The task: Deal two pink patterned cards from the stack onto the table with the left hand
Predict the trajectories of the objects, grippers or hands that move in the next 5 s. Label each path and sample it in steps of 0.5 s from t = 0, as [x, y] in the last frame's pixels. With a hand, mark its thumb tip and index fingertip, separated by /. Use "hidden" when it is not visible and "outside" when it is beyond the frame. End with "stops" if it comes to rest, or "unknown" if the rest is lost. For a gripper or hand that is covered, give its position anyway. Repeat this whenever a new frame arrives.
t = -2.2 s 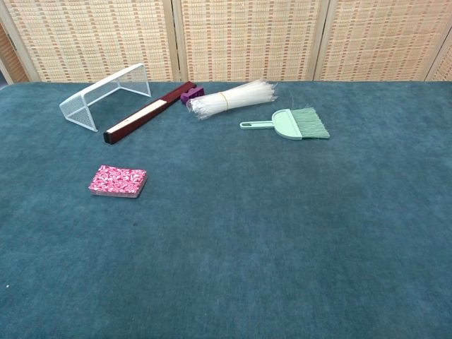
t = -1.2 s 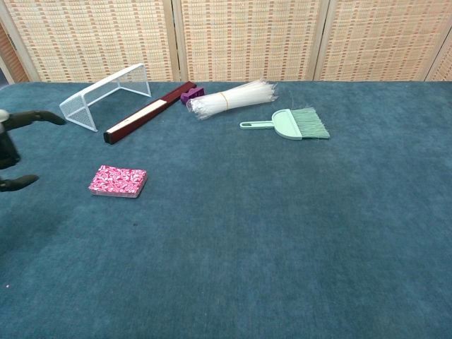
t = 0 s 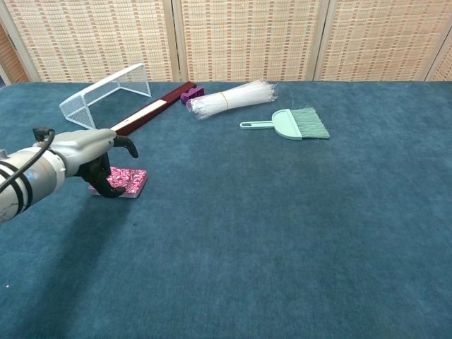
pink patterned card: [119, 179] [119, 179] [119, 180] [119, 181] [119, 179] [119, 180] [118, 180] [108, 177] [61, 179] [27, 192] [33, 194]
left robot hand: [124, 189]/[136, 156] [128, 196]/[138, 165] [126, 197]/[134, 168] [119, 196]/[126, 170] [116, 193]/[124, 168] [116, 194]/[124, 168] [116, 194]/[123, 169] [108, 191]/[115, 165] [57, 194]/[69, 166] [23, 207]/[37, 180] [26, 206]/[42, 178]

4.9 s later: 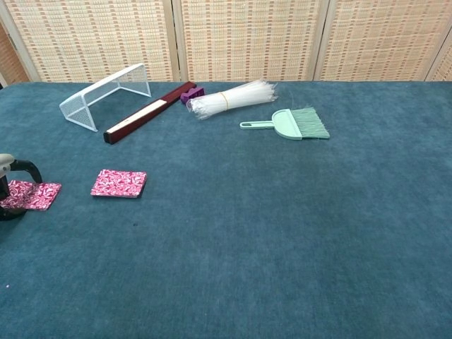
left robot hand: [25, 210]/[40, 183] [37, 197]/[54, 166] [60, 192]/[78, 157] [108, 197]/[123, 159] [119, 198]/[131, 163] [124, 199]/[133, 167] [124, 199]/[132, 170] [124, 199]/[131, 173] [126, 199]/[132, 175] [126, 198]/[132, 175] [117, 197]/[123, 172]

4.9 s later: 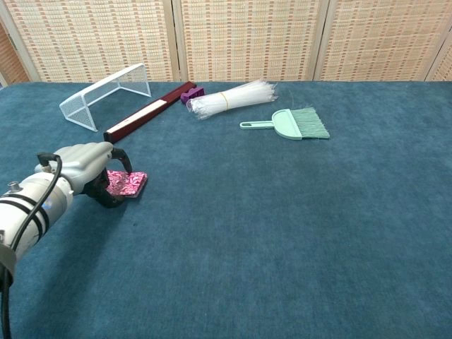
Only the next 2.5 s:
pink patterned card: [118, 182] [81, 183] [30, 201] [12, 218] [19, 227] [20, 226]
left robot hand: [124, 197]/[130, 173] [89, 198]/[97, 169] [41, 220]/[55, 186] [15, 234]/[30, 200] [18, 243]/[37, 201] [20, 244]/[40, 186]

